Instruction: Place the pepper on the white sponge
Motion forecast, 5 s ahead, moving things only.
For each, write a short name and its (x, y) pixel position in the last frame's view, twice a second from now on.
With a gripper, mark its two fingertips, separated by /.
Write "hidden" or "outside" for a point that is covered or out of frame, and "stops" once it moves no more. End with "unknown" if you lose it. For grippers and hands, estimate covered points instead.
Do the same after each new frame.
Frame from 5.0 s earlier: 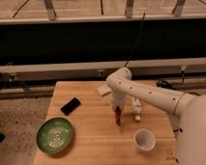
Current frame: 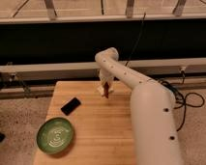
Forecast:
robot's right gripper: (106, 87)/(105, 87) (107, 87)/(104, 87) (107, 87)/(104, 87) (107, 87)/(104, 87) (109, 87)/(103, 87) (107, 87)/(104, 87) (107, 87)/(104, 87) (107, 87)/(104, 87) (109, 87)/(102, 88) (108, 87)/(103, 88) (111, 87)/(98, 87)

